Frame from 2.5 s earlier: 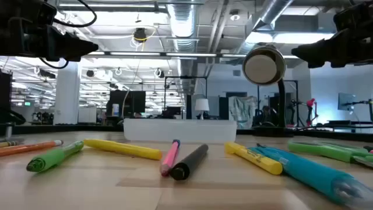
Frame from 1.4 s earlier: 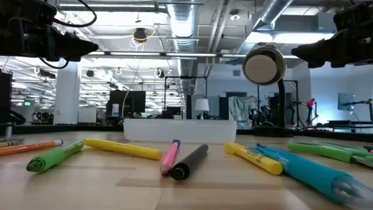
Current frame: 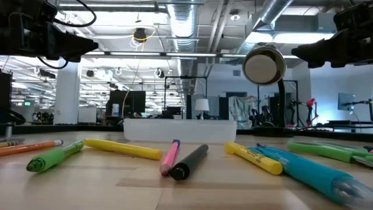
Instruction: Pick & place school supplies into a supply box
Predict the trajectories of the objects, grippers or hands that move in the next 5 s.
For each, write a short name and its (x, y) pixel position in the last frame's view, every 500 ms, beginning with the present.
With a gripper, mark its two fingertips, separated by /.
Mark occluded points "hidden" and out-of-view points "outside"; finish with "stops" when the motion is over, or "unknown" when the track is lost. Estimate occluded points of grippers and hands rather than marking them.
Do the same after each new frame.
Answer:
robot's left gripper: (97, 46)/(93, 44) (97, 47)/(93, 44) (100, 47)/(97, 44) (92, 5)/(90, 1) outside outside (150, 23)/(149, 15) (94, 54)/(96, 45) (11, 95)/(18, 95) outside/(1, 107) outside
robot's right gripper: (297, 51)/(291, 53) (299, 32)/(293, 39) (291, 36)/(288, 43) outside outside outside outside outside outside outside/(274, 1) outside/(274, 3)

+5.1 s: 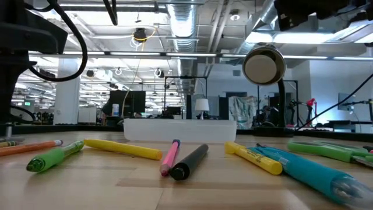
gray pen: (8, 140) (8, 140) (8, 140) (8, 140) (19, 141) (30, 141) (31, 141) (33, 141) (46, 123) (94, 97) (170, 101)
robot's left gripper: outside outside outside outside outside (11, 144)/(13, 145) (15, 152)/(17, 154) (17, 151)/(18, 151) (35, 120)/(35, 120) (105, 90)/(105, 90) (175, 104)/(175, 104)
robot's right gripper: outside/(275, 4) (288, 2)/(276, 9) outside/(275, 7) outside/(275, 6) (287, 1)/(276, 9) (287, 1)/(276, 9) (288, 5)/(276, 12) (288, 4)/(276, 12) (288, 5)/(276, 12) (288, 5)/(276, 12) (291, 13)/(279, 20)

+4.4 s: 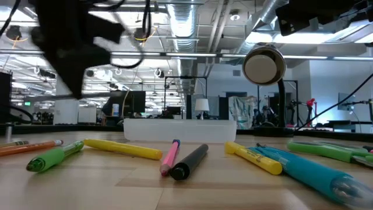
gray pen: (76, 96) (169, 100) (174, 107) hidden hidden hidden hidden hidden hidden hidden hidden
robot's left gripper: (84, 94)/(85, 94) (170, 101)/(170, 101) (173, 107)/(174, 108) (176, 91)/(178, 95) (148, 31)/(148, 35) (113, 59)/(111, 62) (101, 52)/(94, 50) (96, 50)/(85, 51) (103, 37)/(94, 37) stops
robot's right gripper: (288, 5)/(276, 12) (289, 9)/(277, 16) (293, 18)/(281, 26) (289, 42)/(281, 49) (292, 51)/(285, 57) (283, 52)/(278, 57) (299, 69)/(296, 76) (366, 86)/(352, 94) outside outside outside

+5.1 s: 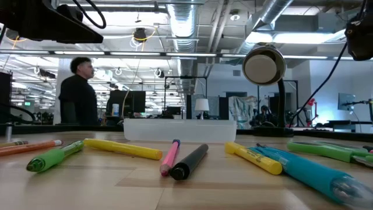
robot's right gripper: outside outside outside outside outside outside outside outside outside outside (234, 82)/(234, 82)

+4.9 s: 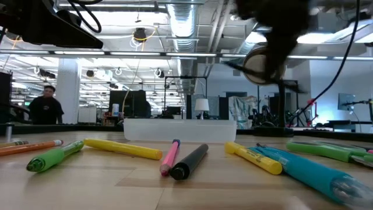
black pen: (265, 77) (196, 80) (193, 103) (191, 109) hidden hidden hidden hidden hidden hidden hidden
robot's left gripper: (103, 44)/(96, 43) (100, 53)/(93, 53) (98, 58)/(92, 58) (98, 58)/(91, 58) (98, 59)/(91, 58) (89, 70)/(83, 63) (68, 78)/(58, 66) (53, 108)/(51, 101) (7, 127)/(10, 126) outside outside
robot's right gripper: (258, 81)/(258, 81) (196, 84)/(196, 84) (192, 108)/(192, 108) (192, 112)/(193, 112) (195, 92)/(197, 92) (221, 48)/(222, 47) (253, 46)/(253, 47) (272, 47)/(270, 48) (274, 47)/(272, 48) (274, 46)/(272, 47) (267, 46)/(266, 47)

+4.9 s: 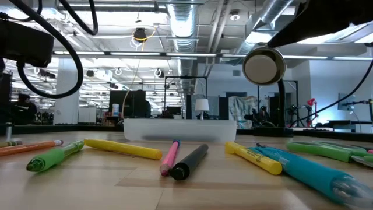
yellow wooden pencil: (6, 145) (6, 144) (10, 144) (18, 136) (42, 106) (96, 91) (167, 96) (176, 98) hidden hidden hidden
robot's left gripper: outside outside outside outside (34, 106)/(34, 107) (133, 87)/(133, 88) (185, 91)/(186, 91) (194, 91)/(195, 91) (193, 92)/(195, 92) (178, 95)/(178, 97) (149, 105)/(148, 111)
robot's right gripper: (269, 45)/(267, 46) (265, 48)/(264, 49) (265, 48)/(264, 49) (265, 48)/(264, 49) (265, 48)/(264, 49) (265, 48)/(264, 49) (268, 50)/(265, 51) (268, 50)/(265, 51) (268, 50)/(266, 51) (290, 78)/(290, 81) (332, 118)/(335, 122)

